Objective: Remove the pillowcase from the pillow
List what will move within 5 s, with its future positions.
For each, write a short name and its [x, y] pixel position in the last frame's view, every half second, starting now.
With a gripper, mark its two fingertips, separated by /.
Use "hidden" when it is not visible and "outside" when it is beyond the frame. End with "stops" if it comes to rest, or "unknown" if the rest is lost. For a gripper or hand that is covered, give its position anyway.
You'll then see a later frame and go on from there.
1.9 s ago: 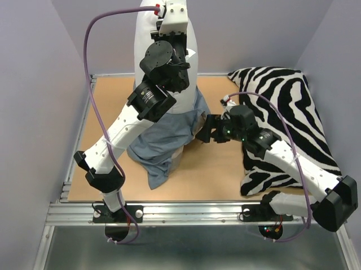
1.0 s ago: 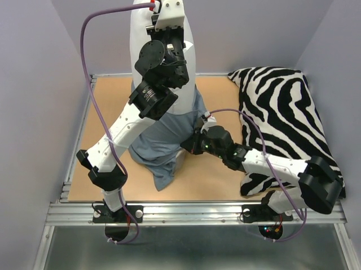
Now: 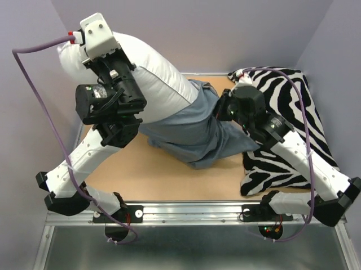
white pillow: [153, 97] [156, 103] [157, 101] [164, 116] [165, 118] [165, 118] [165, 115] [165, 112] [157, 110] [133, 111] [132, 111]
blue-grey pillowcase: [197, 127] [204, 104] [199, 113] [206, 122] [209, 123] [210, 124] [210, 122] [210, 121] [205, 118] [189, 124] [187, 125]
robot's left gripper: [104, 48]/[107, 46] [136, 82]/[139, 81] [134, 54]/[136, 54] [122, 97]/[124, 96] [124, 97]/[129, 94] [118, 94]/[133, 84] [134, 120]/[149, 110] [146, 118]/[147, 118] [125, 106]/[125, 106] [107, 108]/[107, 108] [106, 107]/[106, 107]
robot's right gripper: [212, 104]/[212, 104] [196, 70]/[196, 70] [190, 79]/[190, 79] [182, 81]/[195, 82] [198, 96]/[214, 96] [183, 143]/[197, 142] [185, 140]/[199, 140] [189, 134]/[190, 134] [210, 121]/[210, 121] [217, 118]/[234, 121] [201, 140]/[217, 140]

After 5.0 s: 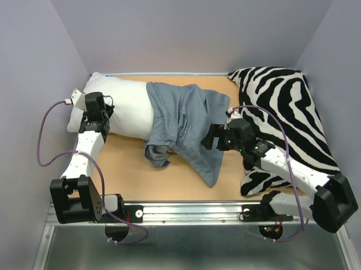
white pillow: [132, 111] [132, 111] [133, 110] [144, 109] [148, 102] [148, 97] [148, 94] [149, 91] [132, 113] [133, 116] [139, 115]
blue-grey pillowcase: [187, 125] [187, 125] [188, 124] [192, 116] [196, 106] [195, 101] [194, 98] [193, 97] [264, 134] [261, 144] [209, 132]
robot's left gripper: [106, 107]/[106, 107] [107, 106]/[107, 106] [107, 106]/[107, 106] [102, 105]/[102, 105] [105, 99]/[105, 99] [108, 91]/[108, 91] [108, 84]/[108, 84] [108, 81]/[108, 81] [89, 92]/[89, 92] [96, 95]/[96, 95] [107, 107]/[107, 107]
robot's right gripper: [202, 140]/[218, 140] [200, 122]/[214, 126] [212, 120]/[212, 120] [241, 94]/[241, 94] [257, 69]/[257, 69] [267, 59]/[267, 59] [268, 62]/[268, 62] [267, 71]/[267, 71] [357, 93]/[357, 93] [255, 55]/[255, 55] [223, 39]/[223, 39]

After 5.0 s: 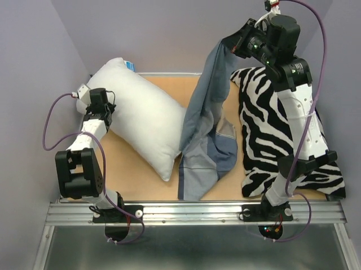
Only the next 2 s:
blue-grey pillowcase: [209, 132] [210, 139] [211, 143] stops
robot's left gripper: [107, 107]/[107, 107] [106, 104]/[106, 104] [110, 105]/[123, 94] [121, 103]/[141, 99] [122, 107]/[142, 105]
robot's right gripper: [223, 39]/[223, 39] [234, 119]/[234, 119] [232, 121]/[250, 124] [227, 114]/[245, 118] [240, 96]/[261, 100]

